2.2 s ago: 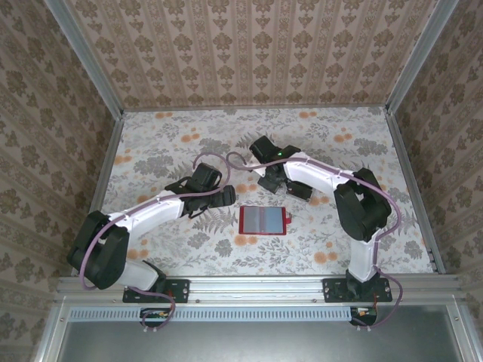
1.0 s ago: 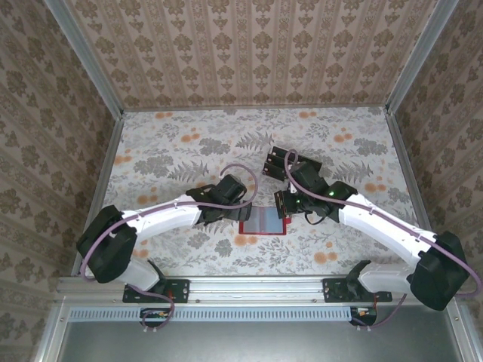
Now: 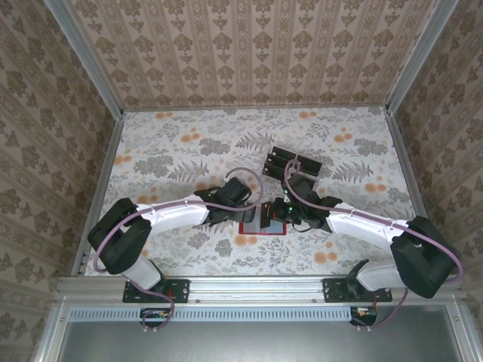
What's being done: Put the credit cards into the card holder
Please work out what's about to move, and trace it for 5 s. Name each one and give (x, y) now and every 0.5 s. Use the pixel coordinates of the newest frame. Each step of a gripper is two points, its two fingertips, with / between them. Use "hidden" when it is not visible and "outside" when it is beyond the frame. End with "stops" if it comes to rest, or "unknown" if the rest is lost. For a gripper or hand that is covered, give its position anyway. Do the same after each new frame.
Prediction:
robot's left gripper: (223, 204)/(248, 211) (226, 208)/(251, 215) (221, 213)/(246, 220) (219, 217)/(244, 222) (215, 215)/(240, 220) (214, 211)/(240, 215) (213, 215)/(238, 219) stops

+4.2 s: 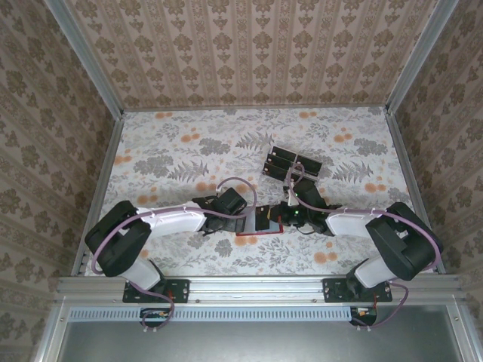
black credit card: (262, 218) (261, 218) (260, 218) (259, 219) (254, 220) (251, 221) (251, 221) (251, 221) (249, 221) (245, 221) (243, 221)
robot's left gripper: (212, 216)/(237, 221) (212, 216)/(238, 221) (212, 216)/(238, 221) (212, 216)/(238, 221) (213, 216)/(238, 221) (207, 208)/(233, 210) (204, 211)/(230, 213) (204, 218)/(230, 222) (204, 221)/(230, 225) (205, 221)/(230, 226) (201, 217)/(227, 219)
robot's right gripper: (269, 215)/(269, 215) (267, 217)/(268, 217) (267, 217)/(267, 218) (265, 217)/(265, 217) (258, 218)/(259, 218) (255, 213)/(263, 215) (262, 216)/(263, 216) (261, 222)/(262, 222) (259, 225)/(260, 225) (253, 225)/(254, 225) (254, 220)/(255, 220)

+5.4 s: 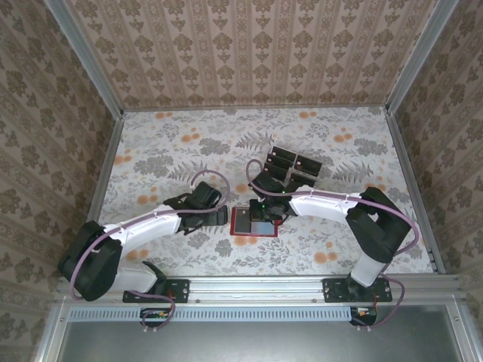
robot's right gripper: (254, 216)/(254, 216) (250, 219)/(251, 219) (247, 216)/(250, 216) (257, 217)/(267, 217) (260, 227)/(270, 228) (258, 231)/(268, 232) (257, 229)/(264, 229) (251, 224)/(258, 225) (231, 218)/(241, 219) (223, 219)/(233, 220) (258, 181)/(270, 181)

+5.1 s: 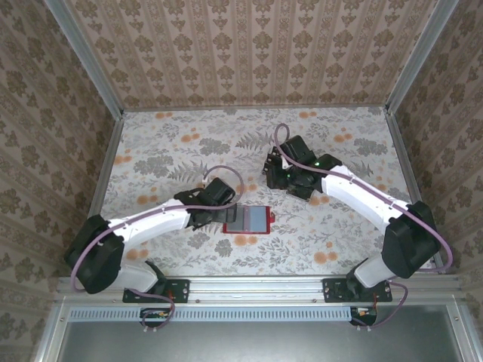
black credit card: (300, 190) (300, 190) (300, 190) (300, 190) (299, 189) (294, 184) (288, 177) (277, 185) (264, 205) (255, 212) (253, 218)
robot's right gripper: (270, 181)/(282, 181) (290, 173)/(302, 169) (294, 176)/(302, 170) (298, 177)/(305, 171) (302, 178)/(306, 174) (304, 176)/(305, 174) (299, 168)/(299, 168) (275, 175)/(276, 175) (268, 209)/(268, 209) (259, 212)/(259, 213) (256, 216)/(256, 216)

